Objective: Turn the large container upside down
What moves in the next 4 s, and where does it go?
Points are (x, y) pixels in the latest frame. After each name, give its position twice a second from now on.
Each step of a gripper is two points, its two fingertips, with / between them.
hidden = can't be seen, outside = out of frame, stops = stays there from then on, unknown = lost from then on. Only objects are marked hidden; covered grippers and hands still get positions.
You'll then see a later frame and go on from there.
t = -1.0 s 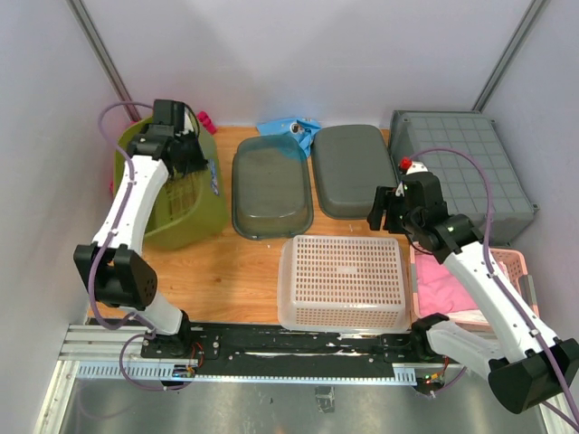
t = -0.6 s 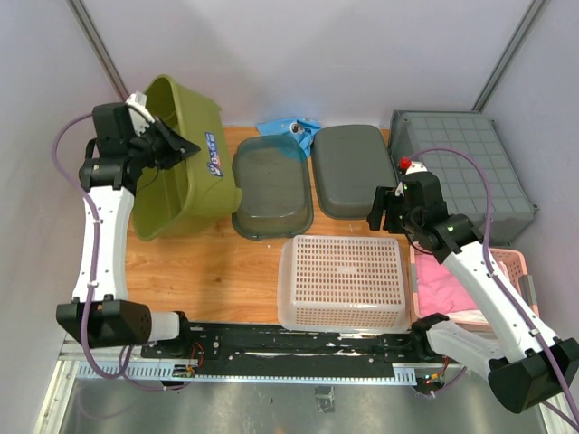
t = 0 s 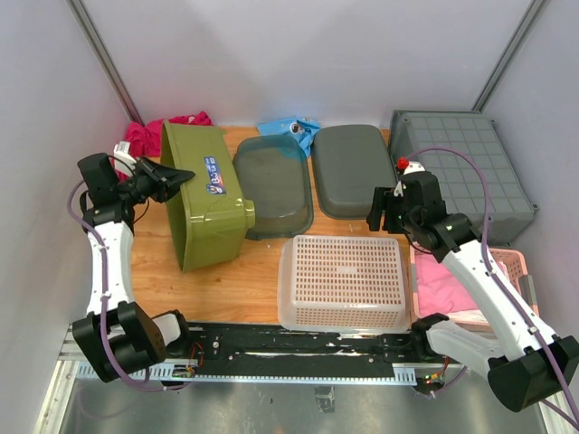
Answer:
large green plastic container: (204, 196) (189, 200) (188, 201) (188, 201) (187, 202) (187, 201) (194, 206) (187, 228) (177, 248)
robot's left gripper: (193, 175)/(193, 173) (154, 187)/(173, 166) (126, 205)/(151, 184) (129, 197)/(153, 176) (134, 187)/(158, 168) (130, 168)/(154, 149) (121, 149)/(146, 130) (121, 149)/(146, 130) (159, 147)/(190, 134)
robot's right gripper: (369, 218)/(393, 219) (365, 218)/(388, 218) (316, 213)/(333, 211) (242, 211)/(249, 206) (223, 217)/(227, 213) (220, 217)/(220, 216) (207, 211)/(208, 210) (188, 250)/(191, 246) (235, 241)/(255, 221)

